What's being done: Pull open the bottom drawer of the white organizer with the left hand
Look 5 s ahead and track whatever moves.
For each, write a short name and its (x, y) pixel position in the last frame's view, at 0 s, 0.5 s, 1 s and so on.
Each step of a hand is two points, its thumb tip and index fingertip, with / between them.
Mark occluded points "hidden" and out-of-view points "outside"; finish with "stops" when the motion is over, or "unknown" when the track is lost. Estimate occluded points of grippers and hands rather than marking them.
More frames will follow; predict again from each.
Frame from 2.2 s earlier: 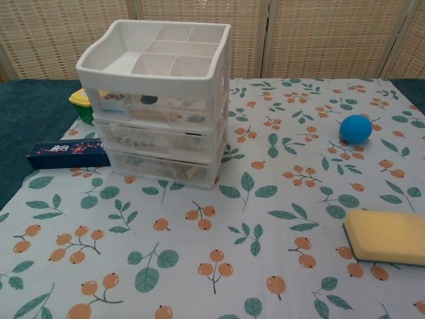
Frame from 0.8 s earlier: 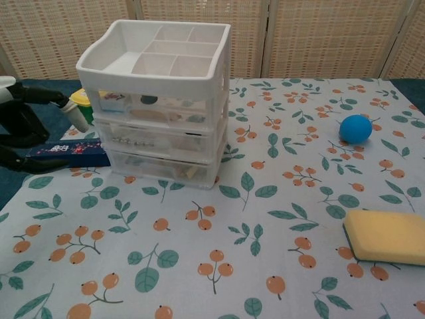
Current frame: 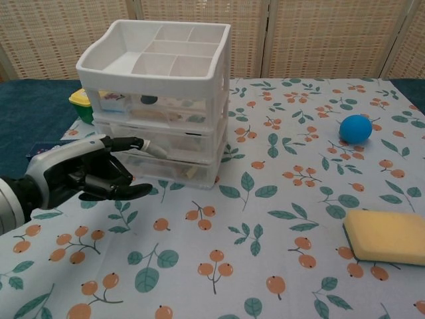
clear plastic drawer: (161, 130) (161, 130) (161, 130) (161, 130) (163, 130) (163, 130) (164, 130) (164, 132) (163, 136) (161, 141) (161, 142)
small white ball: (162, 142) (162, 142) (162, 142) (162, 142) (165, 141) (166, 141) (167, 141) (168, 142) (166, 145) (164, 150) (164, 150)
five-fingered robot hand: (151, 188)/(165, 156) (171, 182)/(176, 156) (172, 173)/(170, 152) (170, 166)/(167, 149) (174, 162)/(171, 147) (174, 157)/(172, 145) (175, 156)/(173, 146) (175, 157)/(174, 149) (171, 161)/(171, 154) (166, 171)/(169, 161) (153, 180)/(160, 158)

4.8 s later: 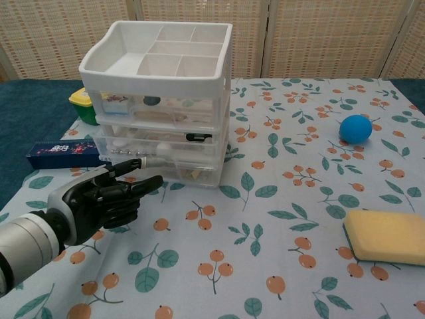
clear plastic drawer: (161, 142) (161, 142) (161, 142) (161, 142) (161, 143) (159, 148) (156, 158) (153, 166) (153, 165) (151, 169) (151, 169)
small white ball: (164, 150) (164, 150) (164, 150) (164, 150) (164, 151) (161, 157) (158, 171) (157, 181) (157, 179) (155, 183) (155, 183)
five-fingered robot hand: (161, 180)/(165, 161) (137, 179)/(150, 151) (130, 166)/(145, 124) (134, 174)/(146, 135) (137, 180)/(148, 142) (134, 183)/(149, 154) (127, 198)/(141, 164) (124, 213)/(143, 179) (118, 201)/(146, 163) (117, 173)/(146, 137) (128, 135)/(155, 111)

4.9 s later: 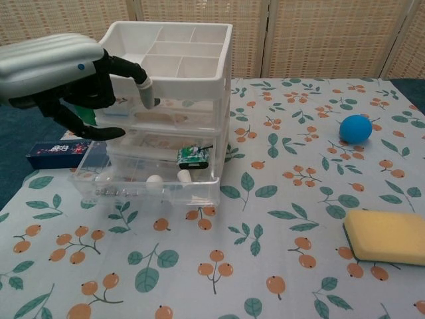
clear plastic drawer: (151, 169) (151, 169) (151, 169) (151, 169) (151, 169) (151, 170) (151, 171) (151, 174) (150, 176) (148, 179) (148, 180)
small white ball: (155, 183) (155, 183) (155, 183) (155, 183) (155, 184) (155, 185) (155, 187) (155, 191) stops
five-fingered robot hand: (124, 132)/(149, 107) (148, 146)/(177, 128) (143, 163)/(171, 150) (136, 175)/(166, 164) (136, 181)/(167, 171) (136, 183)/(163, 174) (138, 185)/(161, 179) (143, 190)/(164, 186) (144, 194)/(162, 189) (143, 198)/(159, 190) (145, 197)/(156, 185)

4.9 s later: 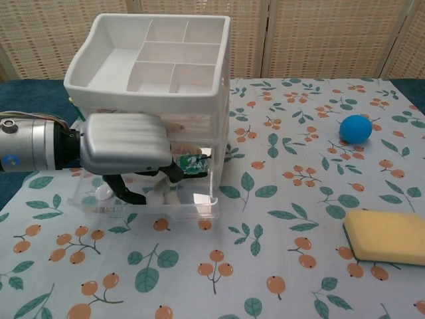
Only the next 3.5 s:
clear plastic drawer: (147, 181) (150, 175) (152, 171) stops
small white ball: (155, 199) (148, 177) (131, 151) (71, 122) (25, 136) (54, 172) (69, 194) (70, 198)
five-fingered robot hand: (146, 201)/(157, 190) (139, 180)/(148, 166) (122, 156)/(128, 140) (63, 129)/(66, 112) (17, 142)/(19, 126) (40, 170)/(52, 152) (21, 159)/(41, 131) outside

